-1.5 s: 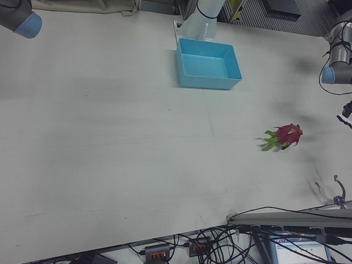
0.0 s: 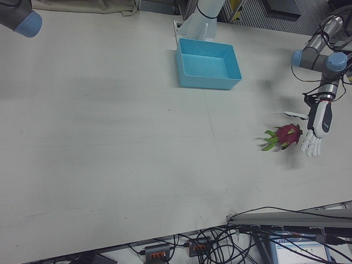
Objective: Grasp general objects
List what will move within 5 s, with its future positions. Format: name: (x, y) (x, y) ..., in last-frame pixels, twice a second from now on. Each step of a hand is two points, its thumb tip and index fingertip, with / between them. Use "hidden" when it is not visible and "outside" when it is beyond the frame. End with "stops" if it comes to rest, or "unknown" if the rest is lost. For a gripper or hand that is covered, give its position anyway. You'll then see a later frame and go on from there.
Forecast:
white robot hand: (285, 113)/(301, 150) (285, 116)/(300, 150) (282, 116)/(296, 150) (278, 115)/(291, 150) (276, 115)/(287, 149) (280, 119)/(290, 150) (285, 123)/(291, 151) (289, 127)/(292, 152) (288, 125)/(293, 149) (287, 123)/(293, 146) (286, 121)/(294, 142)

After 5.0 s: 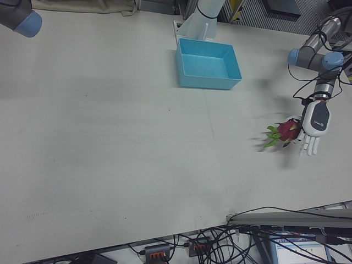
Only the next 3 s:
dragon fruit: (285, 133) (270, 111) (255, 90) (241, 70) (228, 50) (216, 46) (204, 48)
white robot hand: (286, 121)/(294, 142) (276, 101)/(276, 124) (265, 82)/(259, 104) (252, 65)/(243, 84) (239, 49)/(227, 63) (230, 39)/(214, 53) (222, 32)/(202, 47)

